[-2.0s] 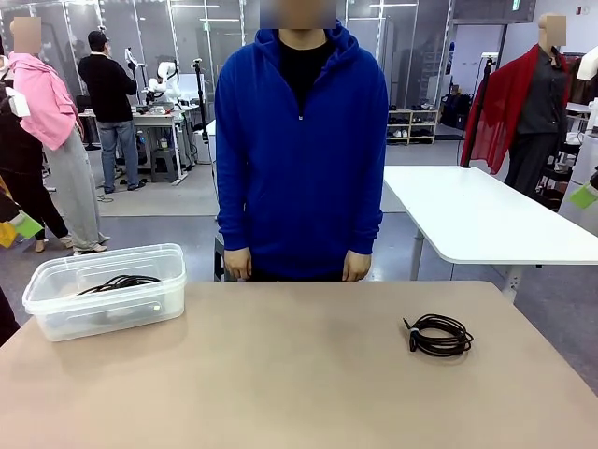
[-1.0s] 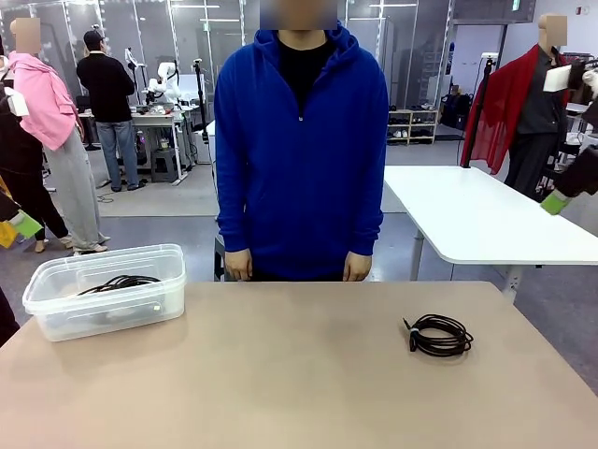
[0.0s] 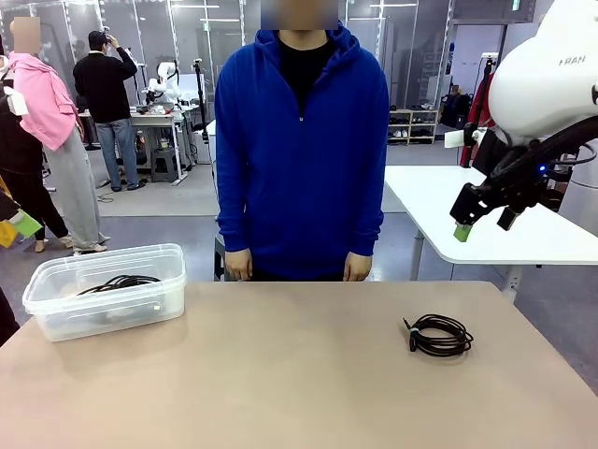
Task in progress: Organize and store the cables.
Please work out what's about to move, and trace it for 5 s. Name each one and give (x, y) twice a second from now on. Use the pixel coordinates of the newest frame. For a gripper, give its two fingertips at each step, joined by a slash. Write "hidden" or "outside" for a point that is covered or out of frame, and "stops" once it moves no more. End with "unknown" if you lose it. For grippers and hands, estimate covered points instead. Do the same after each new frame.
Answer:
robot's right gripper: (504, 228)/(463, 236) (485, 252)/(446, 261) (471, 282)/(433, 290) (461, 299)/(424, 307) (458, 308)/(421, 316) (458, 319)/(420, 326) (454, 325)/(417, 330) (449, 323)/(411, 327) (449, 325)/(411, 329) (438, 324)/(402, 326) (433, 327)/(398, 328)

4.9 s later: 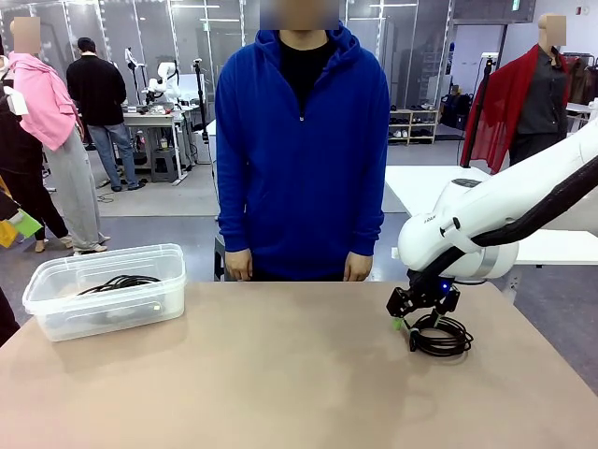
coiled black cable: (440, 336) (440, 336) (438, 333) (437, 328) (439, 322) (425, 314) (410, 307) (370, 305) (317, 314) (296, 327) (292, 335)
robot's right gripper: (433, 326)/(398, 327) (429, 332)/(399, 333) (419, 337)/(406, 337) (417, 336)/(409, 337) (420, 329)/(412, 329) (421, 310)/(412, 311) (404, 307)/(396, 308) (345, 314)/(337, 315) (295, 323)/(287, 325) (277, 334)/(269, 336) (275, 349)/(258, 353)

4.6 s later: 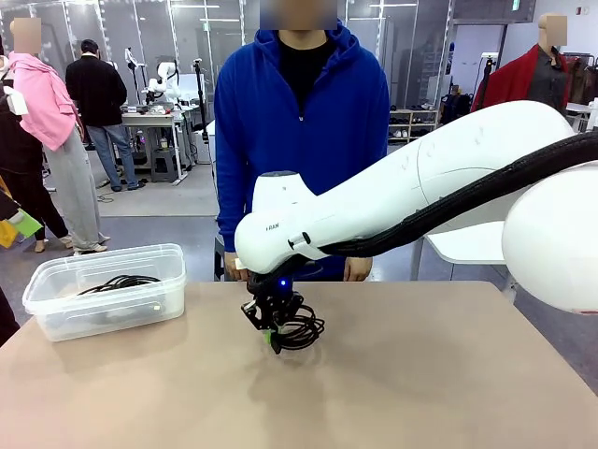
coiled black cable: (293, 329) (291, 336) (289, 343) stops
robot's left gripper: (36, 230)/(18, 211) (36, 230)/(18, 211) (36, 230)/(18, 211) (36, 230)/(18, 211) (36, 230)/(18, 211) (35, 230)/(18, 211) (36, 230)/(18, 211) (37, 231)/(19, 212) (93, 256)/(65, 242) (151, 284)/(117, 273) (195, 287)/(158, 279)
robot's right gripper: (274, 337)/(267, 339) (278, 347)/(254, 353) (282, 338)/(253, 345) (293, 305)/(255, 314) (351, 274)/(322, 284) (431, 269)/(407, 281) (484, 267)/(464, 282) (517, 259)/(503, 277) (555, 264)/(554, 285) (572, 266)/(571, 290) (589, 284)/(590, 310)

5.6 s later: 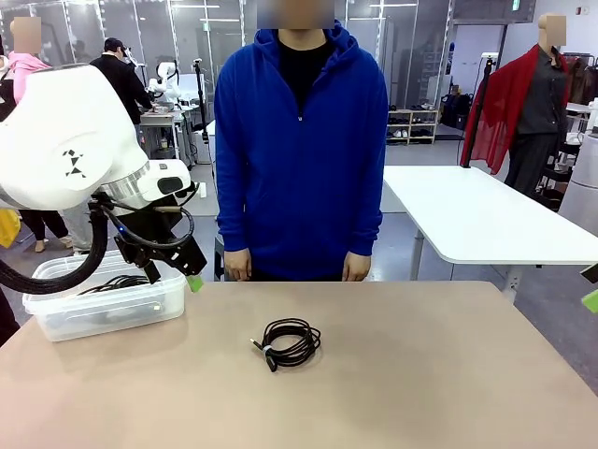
robot's left gripper: (197, 285)/(159, 278) (197, 286)/(159, 278) (218, 296)/(183, 281) (246, 311)/(215, 291) (263, 315)/(234, 294) (289, 299)/(261, 281) (301, 301)/(274, 284) (300, 303)/(272, 286) (300, 317)/(272, 301) (301, 322)/(272, 307) (302, 330)/(274, 315)

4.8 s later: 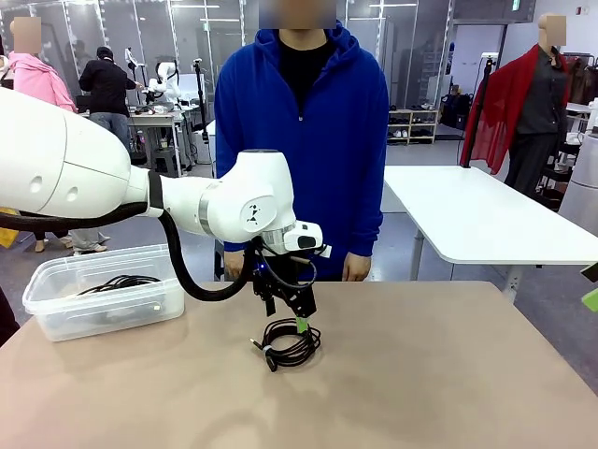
robot's left gripper: (302, 326)/(273, 311) (302, 333)/(274, 318) (301, 338)/(271, 324) (295, 341)/(259, 333) (295, 340)/(253, 340) (290, 331)/(248, 338) (287, 330)/(246, 341) (278, 331)/(238, 343) (283, 334)/(245, 347) (289, 337)/(252, 350) (278, 346)/(255, 354)

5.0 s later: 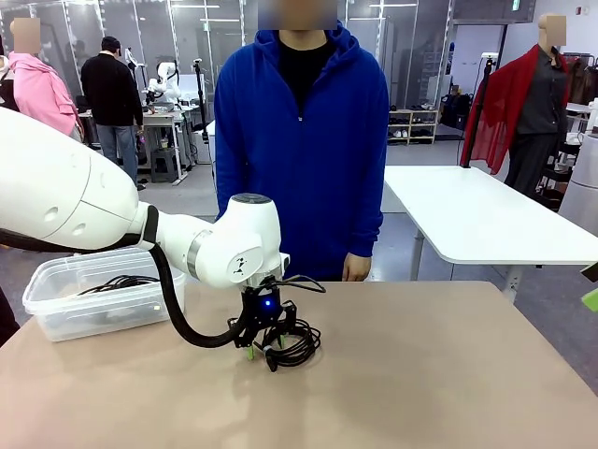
coiled black cable: (289, 343) (291, 342) (293, 340) (288, 325) (281, 312) (273, 301) (250, 284) (228, 266) (192, 250) (144, 239) (120, 234)
robot's left gripper: (278, 346)/(255, 354) (270, 350)/(266, 351) (272, 348)/(266, 350) (275, 331)/(269, 334) (251, 310)/(244, 311) (248, 303)/(240, 304) (247, 304)/(240, 305) (227, 275)/(220, 276) (172, 256)/(164, 257) (121, 242)/(114, 243) (92, 246)/(85, 247)

